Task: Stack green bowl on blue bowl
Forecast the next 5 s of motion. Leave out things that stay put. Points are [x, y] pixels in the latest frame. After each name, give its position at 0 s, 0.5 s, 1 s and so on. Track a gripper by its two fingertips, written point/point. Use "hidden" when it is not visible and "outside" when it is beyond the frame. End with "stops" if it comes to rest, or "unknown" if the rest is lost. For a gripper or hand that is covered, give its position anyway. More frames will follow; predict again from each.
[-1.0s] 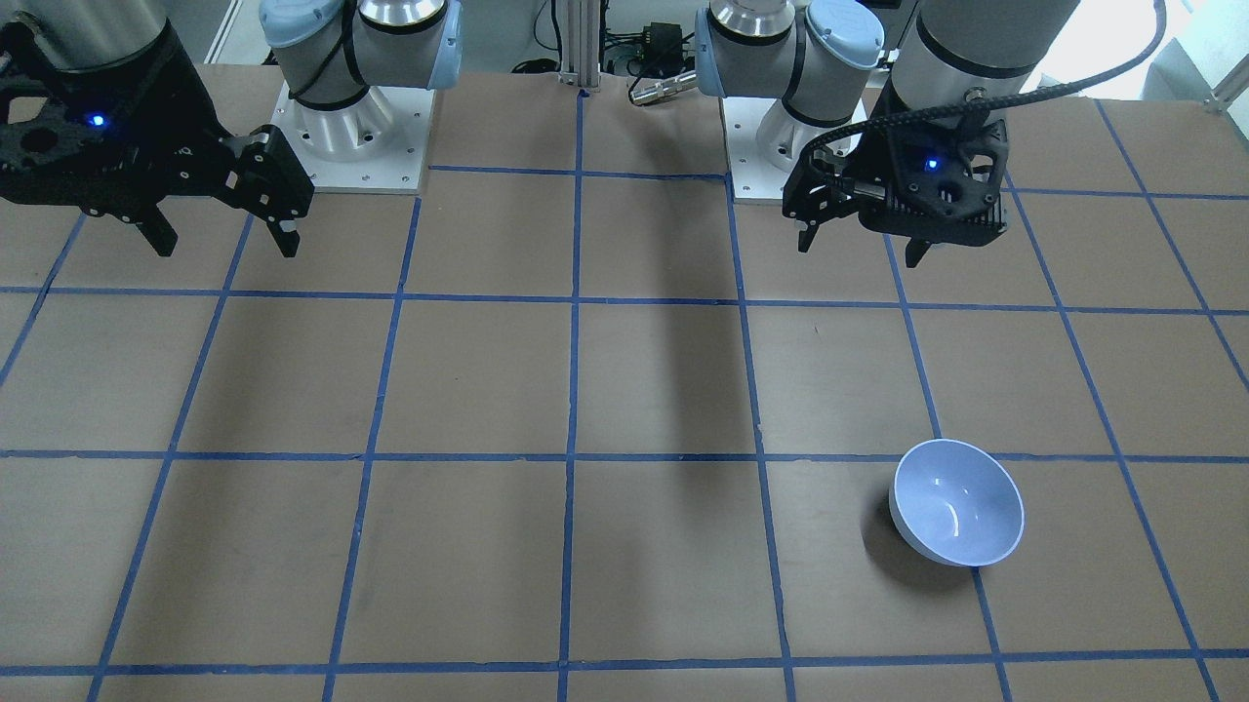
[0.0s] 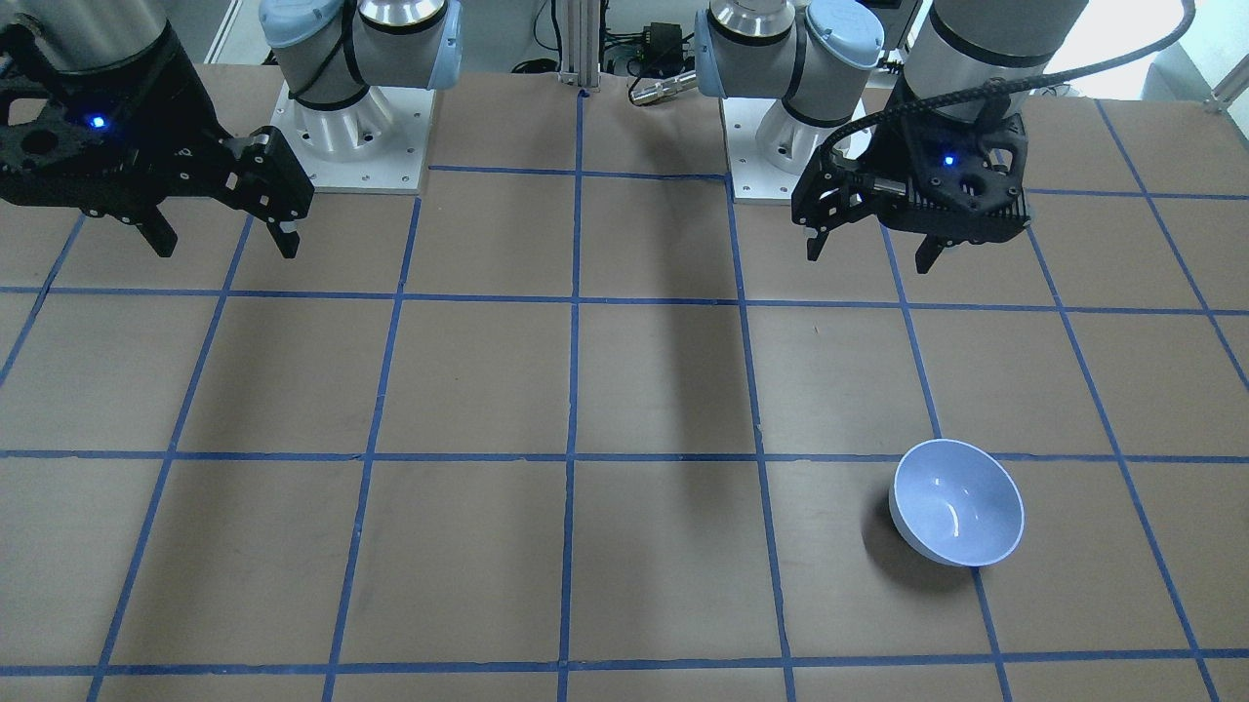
robot's left gripper: [913, 266]/[815, 253] [1009, 291]/[908, 270] [1206, 326]/[1109, 283] outside outside outside outside outside outside outside [1239, 475]/[1236, 471]

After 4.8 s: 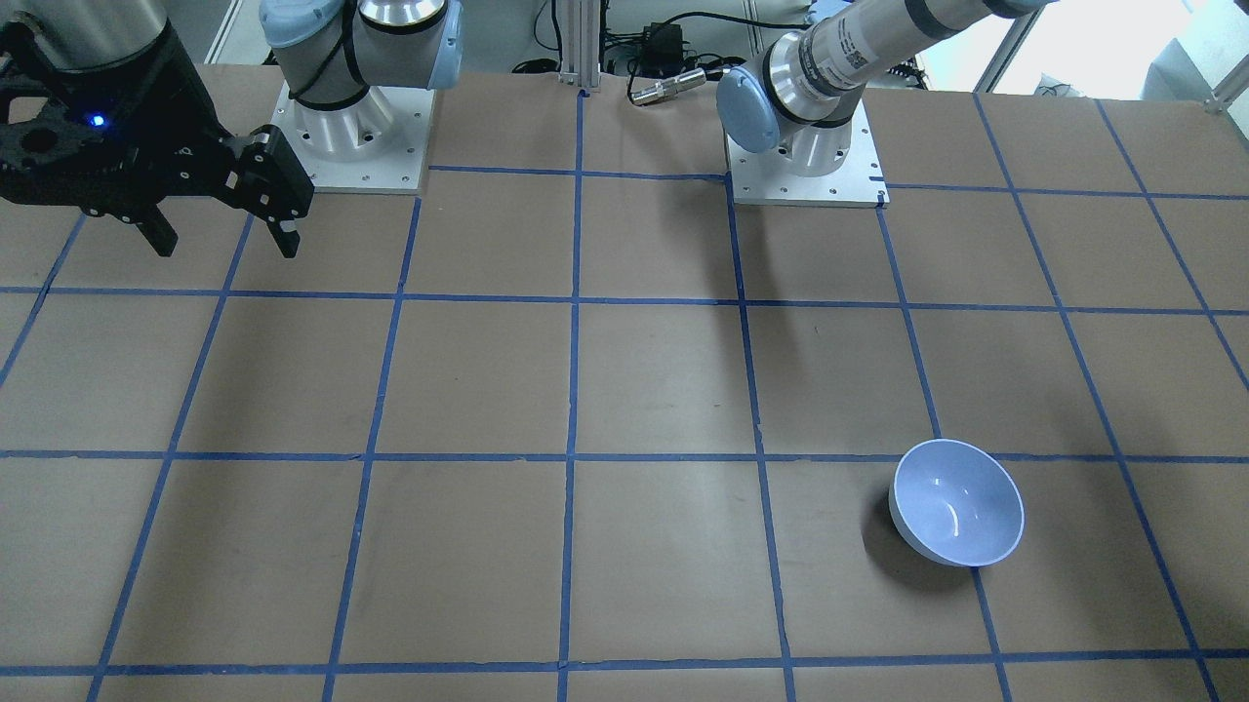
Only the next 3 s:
green bowl: hidden [1114, 505] [1064, 503] [999, 501] [984, 500] [968, 499] [964, 499]
robot's left gripper: outside [1122, 451]/[1119, 447] [986, 441]/[984, 438] [951, 448]/[949, 445] [972, 455]/[944, 419] [1034, 381]/[960, 319] [966, 288]/[872, 250]

